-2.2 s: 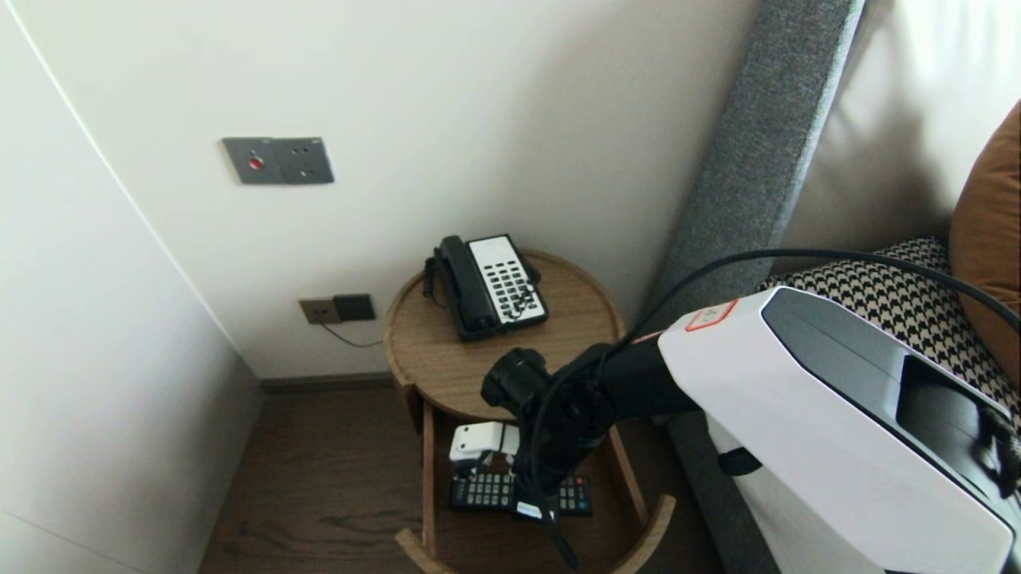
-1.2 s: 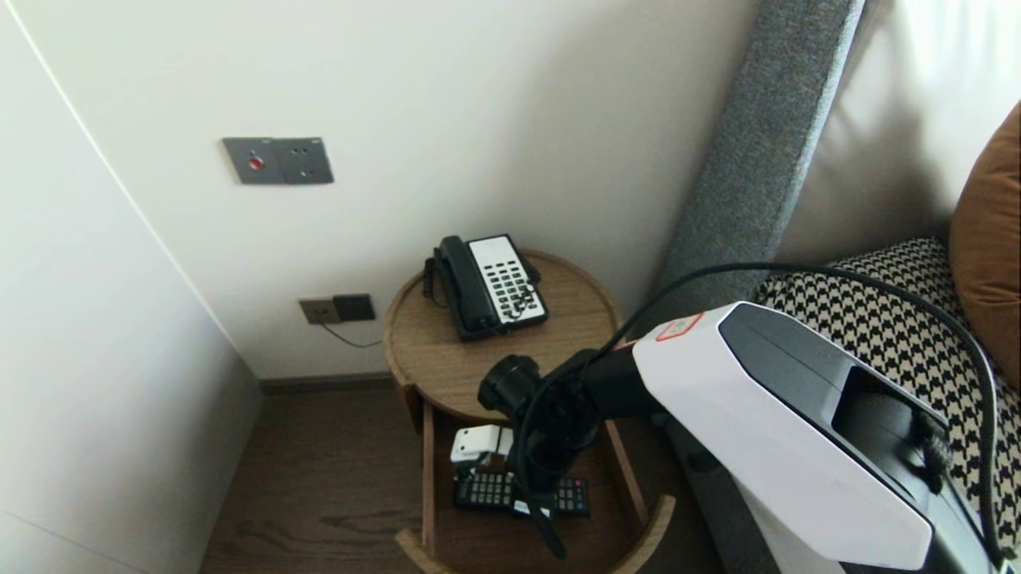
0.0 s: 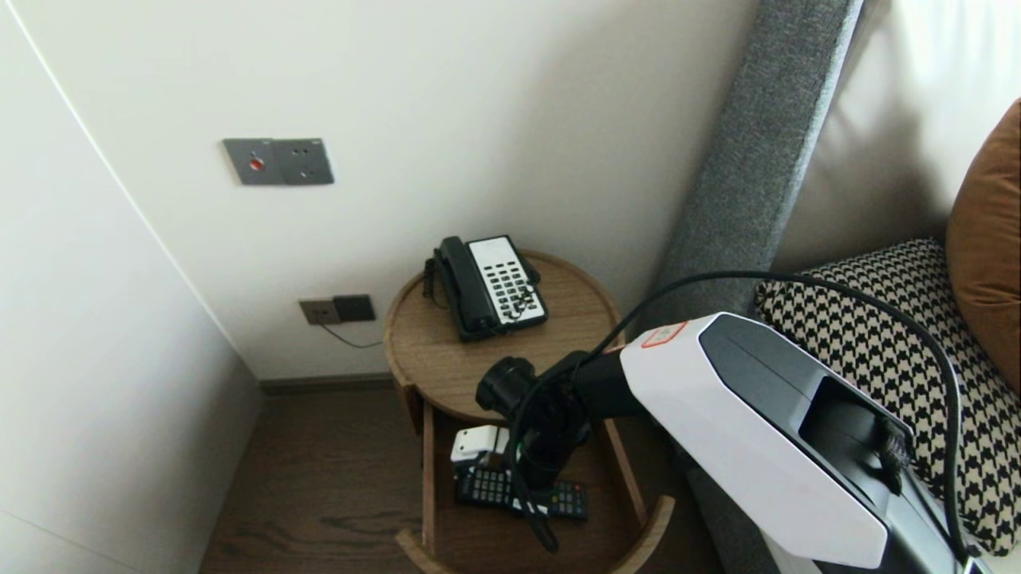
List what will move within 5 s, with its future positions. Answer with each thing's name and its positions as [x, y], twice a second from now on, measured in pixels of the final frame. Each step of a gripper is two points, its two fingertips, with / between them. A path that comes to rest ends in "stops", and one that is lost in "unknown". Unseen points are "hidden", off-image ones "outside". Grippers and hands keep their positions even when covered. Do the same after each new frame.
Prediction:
robot's right gripper: [520, 513]/[524, 478] [525, 511]/[528, 476] [525, 510]/[528, 474] [525, 513]/[528, 476] [525, 514]/[528, 478] [526, 518]/[529, 482] [527, 521]/[530, 484] [528, 523]/[531, 486] [528, 525]/[531, 487] [527, 535]/[532, 475] [535, 538]/[540, 465]

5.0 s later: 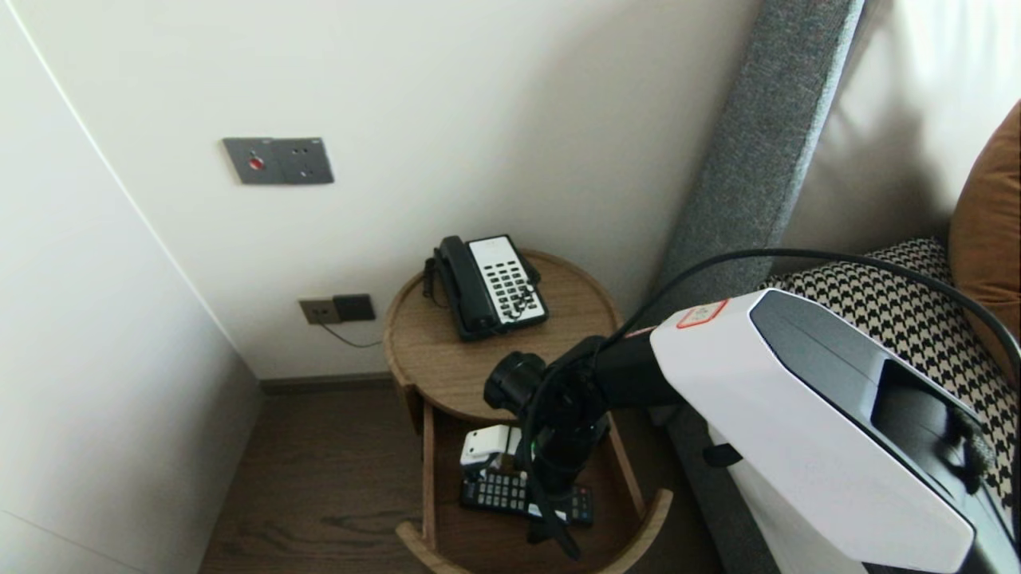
robot's right gripper: [535, 538]/[540, 465] [540, 529]/[547, 449] [544, 519]/[552, 434] [556, 490]/[562, 439] [575, 461]/[576, 458] [634, 480]/[636, 477] [690, 516]/[692, 513] [693, 514]/[695, 512] [694, 550]/[696, 548] [682, 569]/[684, 567] [670, 568]/[671, 567]

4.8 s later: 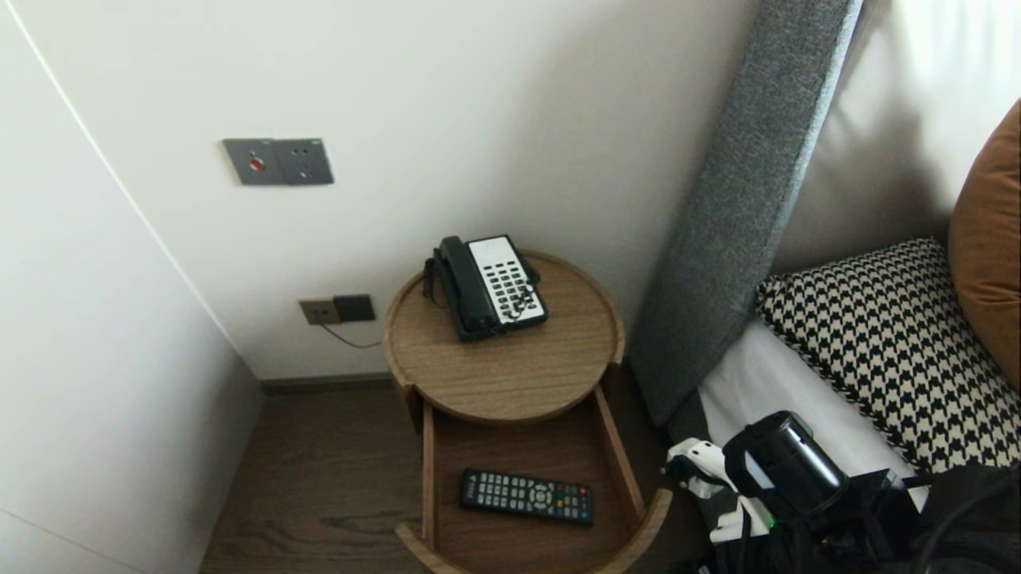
black remote control: [526, 497] [526, 497] [526, 494] [523, 474] [518, 445] [514, 423] hidden hidden hidden hidden hidden
curved wooden drawer: [526, 497] [526, 497] [526, 494] [523, 475] [517, 446] [512, 423] [509, 408] [506, 393] stops
robot's right gripper: [676, 570]/[678, 568] [662, 572]/[664, 570] [647, 560]/[649, 558] [631, 529]/[633, 528] [615, 491]/[617, 490] [603, 463]/[604, 462] [595, 446]/[597, 445] [589, 427]/[590, 426] [585, 418]/[587, 417] [594, 421]/[596, 420] [643, 426]/[645, 425]

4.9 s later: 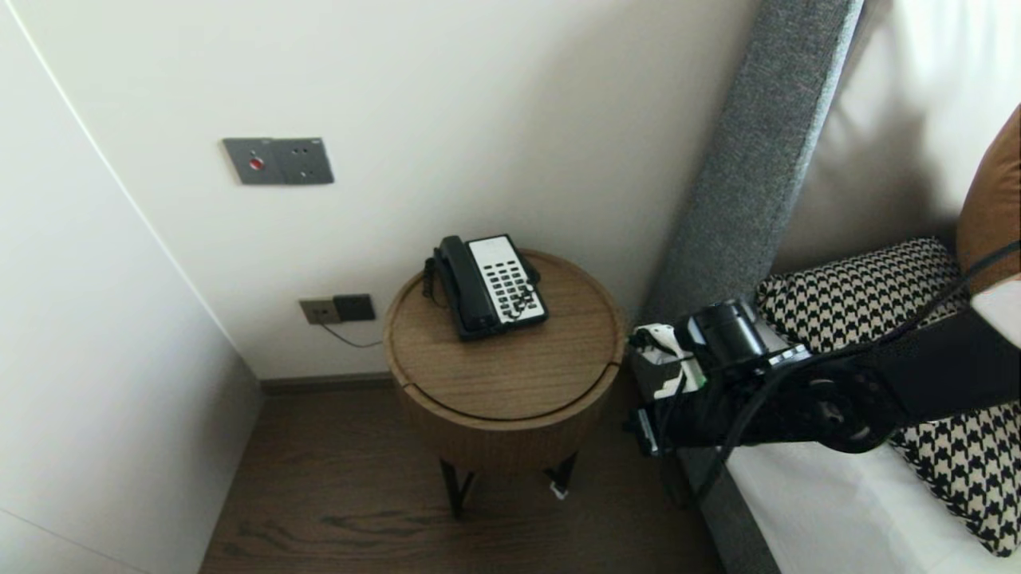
robot's right gripper: [624, 426]/[626, 426] [724, 429]/[726, 428] [852, 460]/[855, 460] [948, 521]/[952, 521] outside outside outside outside stops

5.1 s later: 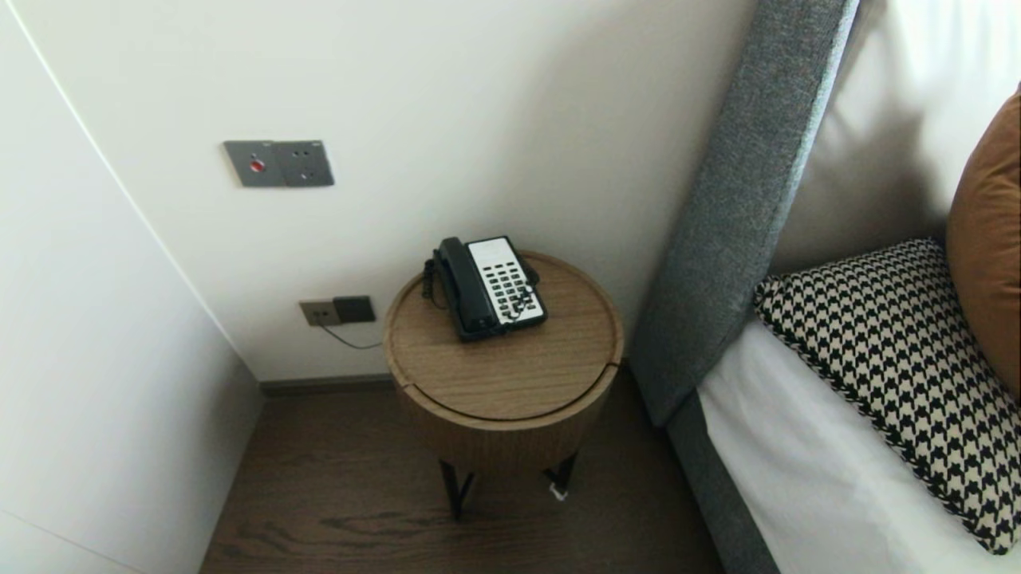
robot's left gripper: outside outside outside outside [15, 514]/[18, 514] [234, 399]/[236, 399] [397, 377]/[399, 378] [468, 377]/[469, 377] [489, 389]/[490, 390] [501, 398]/[502, 399] [502, 416]/[503, 416]

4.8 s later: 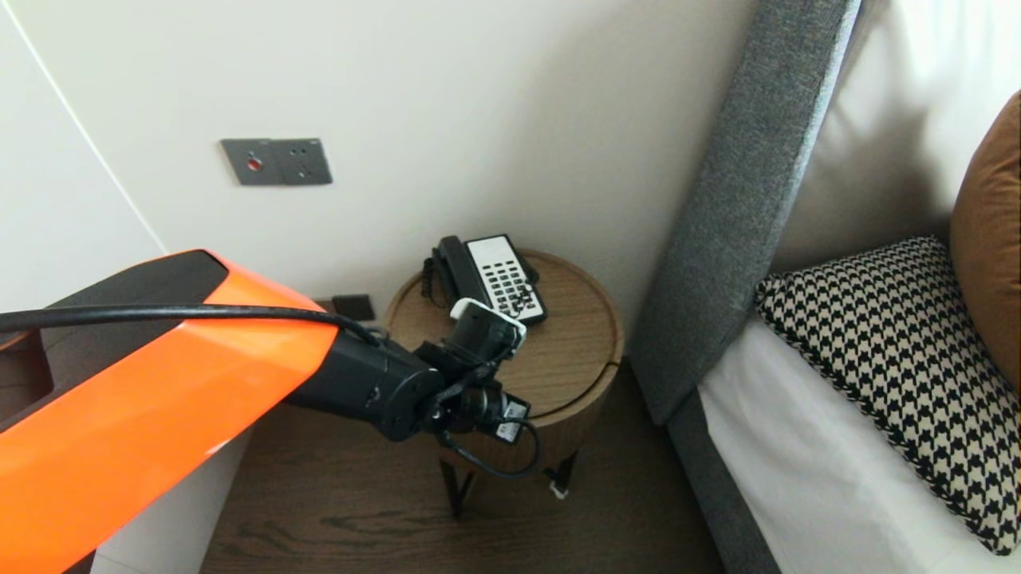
black remote control: hidden hidden hidden hidden [517, 438] [520, 458] [523, 482] [526, 496] stops
curved wooden drawer: [504, 387] [506, 393] [508, 406] [512, 422] [515, 438] [519, 458] [523, 482] [526, 496] stops
robot's left gripper: [503, 408]/[504, 409] [501, 423]/[502, 423] [502, 437]/[503, 438] [508, 457]/[509, 458] [509, 482]/[511, 483] [520, 512]/[521, 513] [524, 545]/[525, 546] [519, 568]/[521, 570] [524, 549]/[526, 551] [499, 518]/[500, 519] [503, 477]/[504, 478]

